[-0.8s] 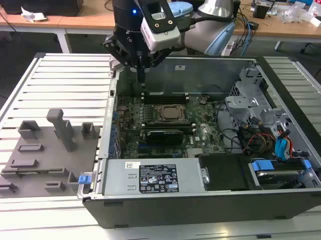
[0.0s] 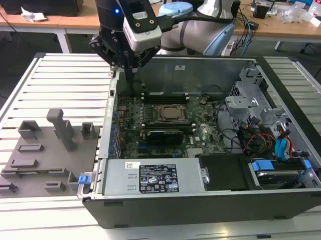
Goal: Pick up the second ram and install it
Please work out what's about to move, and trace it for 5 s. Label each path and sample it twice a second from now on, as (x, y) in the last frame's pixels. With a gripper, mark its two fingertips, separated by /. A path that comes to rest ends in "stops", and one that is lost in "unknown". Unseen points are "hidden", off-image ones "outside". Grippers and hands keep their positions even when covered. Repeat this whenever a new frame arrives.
black robot gripper: (129, 82)/(130, 79) (124, 82)/(125, 80) (119, 82)/(120, 80) (114, 82)/(114, 80) (109, 82)/(110, 80) (105, 82)/(105, 80) (98, 82)/(99, 80) (92, 83)/(93, 80) (86, 83)/(87, 80) (81, 83)/(82, 80) (75, 83)/(76, 81)

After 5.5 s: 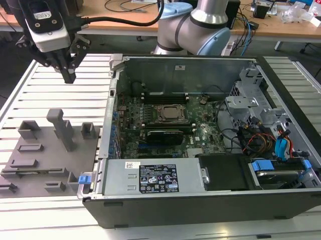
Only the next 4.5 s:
black robot gripper: (69, 83)/(70, 81) (62, 83)/(63, 81) (55, 83)/(56, 82) (49, 83)/(50, 82) (41, 84)/(43, 82) (27, 84)/(29, 82) outside outside outside outside

